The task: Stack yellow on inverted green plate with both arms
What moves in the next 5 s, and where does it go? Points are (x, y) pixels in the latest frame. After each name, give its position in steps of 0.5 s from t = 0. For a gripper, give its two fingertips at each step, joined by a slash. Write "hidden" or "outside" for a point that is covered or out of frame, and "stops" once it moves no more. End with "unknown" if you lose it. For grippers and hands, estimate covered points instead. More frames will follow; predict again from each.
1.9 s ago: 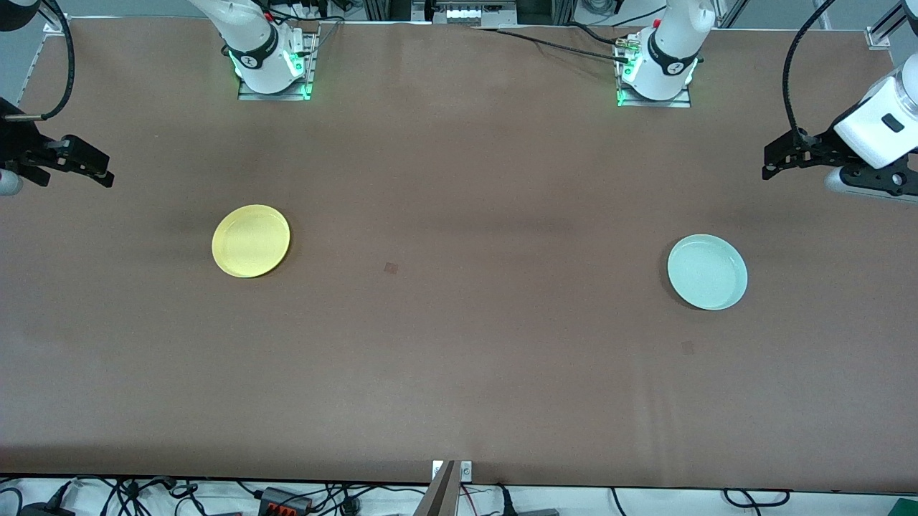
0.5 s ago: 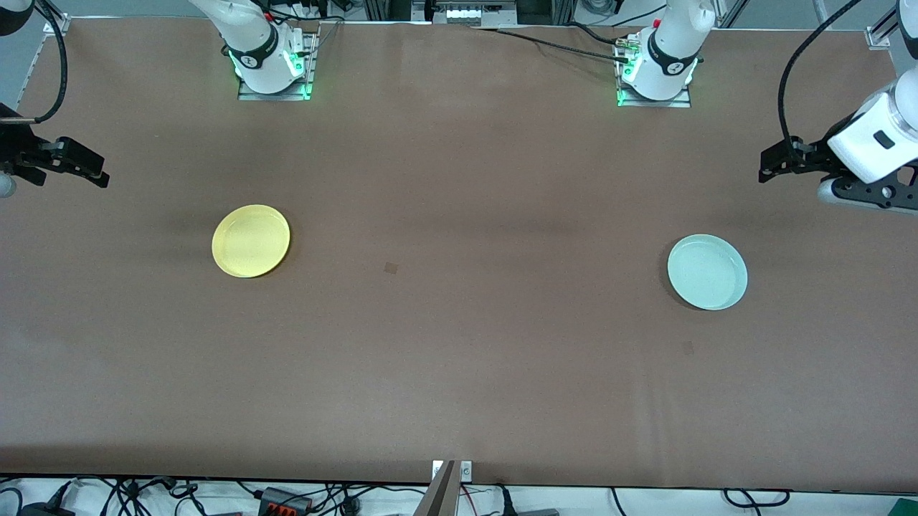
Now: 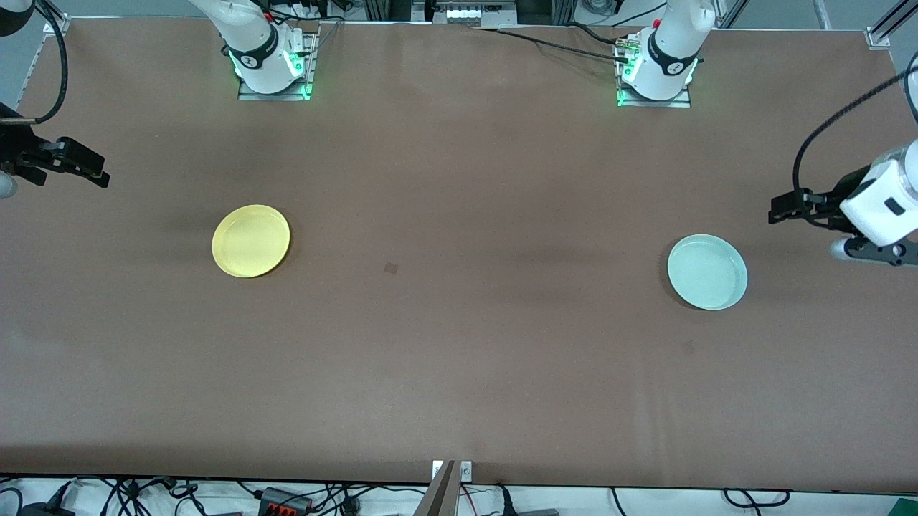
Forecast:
pale green plate: (707, 272) (707, 272) (707, 272) (707, 272) (707, 272) (707, 272) (711, 274) (721, 291) (689, 286) (648, 274) (607, 263)
robot's left gripper: (772, 217)/(827, 223) (790, 242)/(841, 243) (764, 275)/(807, 279) (746, 275)/(784, 281) (738, 274)/(769, 279) (738, 275)/(755, 277) (742, 276)/(744, 276) (761, 295)/(762, 295) (759, 301)/(760, 301) (691, 264)/(693, 264) (630, 239)/(631, 239)
robot's right gripper: (46, 181)/(104, 183) (48, 180)/(106, 182) (56, 180)/(113, 182) (92, 200)/(143, 198) (147, 235)/(189, 234) (180, 244)/(216, 245) (193, 237)/(224, 238) (204, 235)/(226, 236) (216, 233)/(217, 233) (206, 231)/(207, 231) (200, 236)/(201, 235)

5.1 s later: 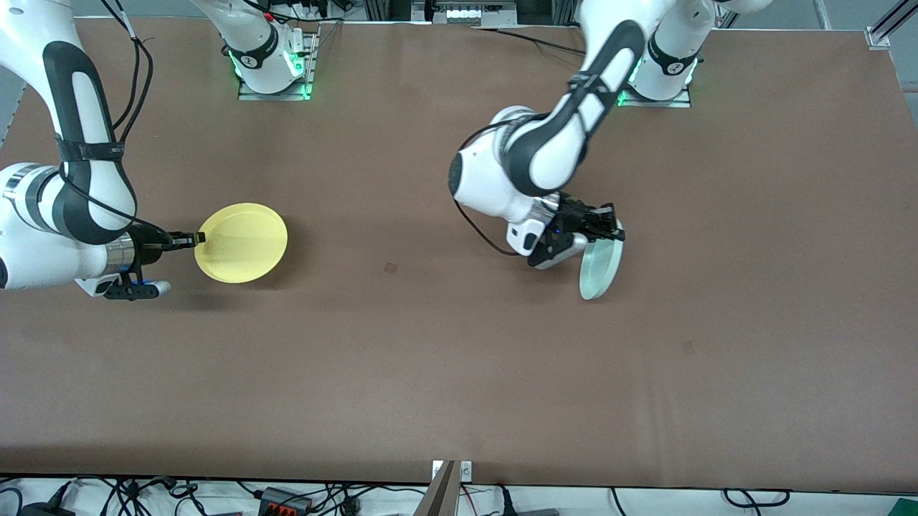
yellow plate: (241, 242) (243, 246) (243, 248) (238, 248) (251, 248) (300, 245) (368, 246) (458, 260) (505, 263) (525, 265) (526, 267)
pale green plate: (601, 261) (588, 258) (577, 258) (554, 267) (525, 275) stops
robot's left gripper: (622, 237)/(623, 236) (598, 233)/(599, 233) (591, 233)/(592, 232) (528, 261)/(546, 253) (468, 268)/(505, 262) (513, 281)/(557, 272) (615, 296)/(669, 293) (688, 270)/(744, 273) (726, 225)/(782, 230) (750, 194)/(808, 202) (762, 192)/(821, 198)
robot's right gripper: (200, 237)/(201, 237) (203, 242)/(204, 242) (202, 242)/(203, 242) (196, 243)/(197, 243) (190, 245)/(191, 245) (212, 243)/(213, 243) (325, 238)/(326, 238) (421, 246)/(422, 246) (475, 246)/(476, 246) (490, 244)/(491, 245) (493, 247)/(494, 247)

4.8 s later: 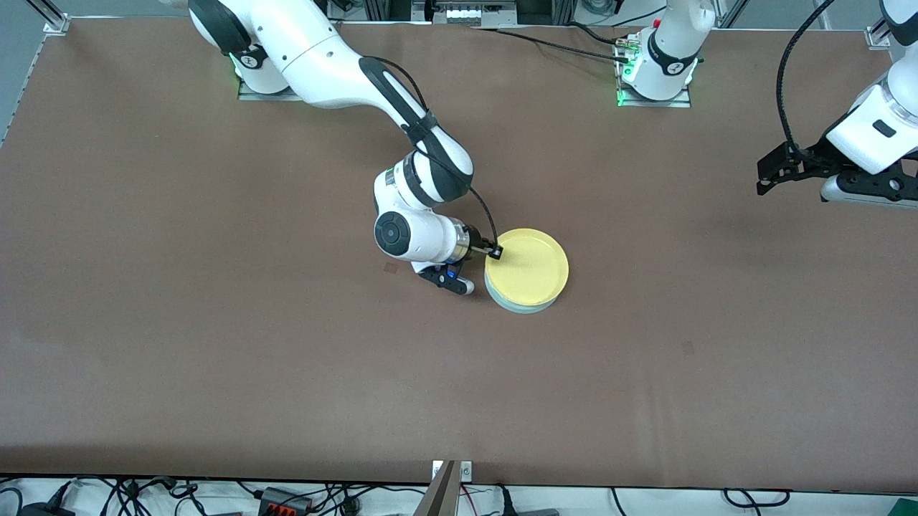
robot's right gripper: (492, 246)/(493, 247) (493, 247)/(494, 247) (491, 246)/(492, 247) (482, 245)/(500, 253) (394, 237)/(433, 250) (271, 249)/(312, 262) (176, 258)/(219, 267) (80, 245)/(133, 248) (4, 220)/(63, 223) (24, 208)/(85, 210) (36, 191)/(95, 193)

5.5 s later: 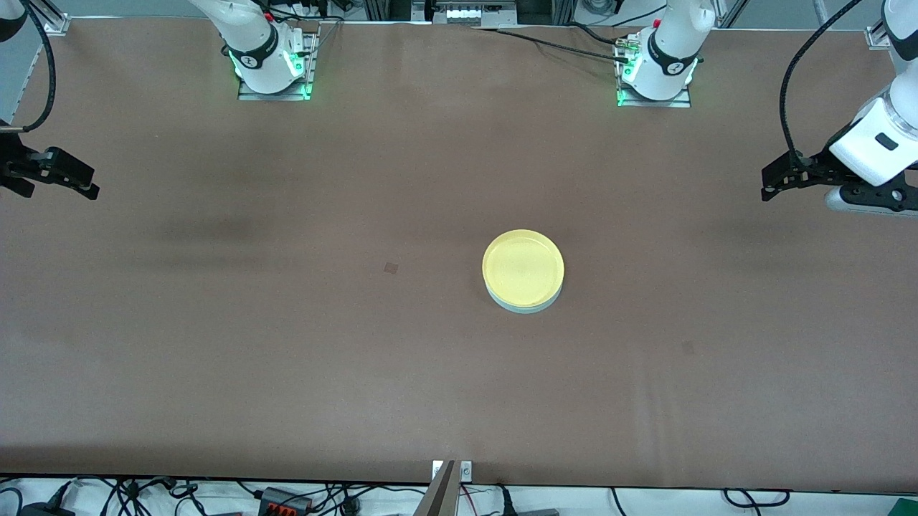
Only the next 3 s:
robot's right gripper: (34, 192)/(93, 195) (32, 192)/(91, 195) (36, 191)/(96, 193) (40, 186)/(99, 189) (43, 178)/(101, 180) stops

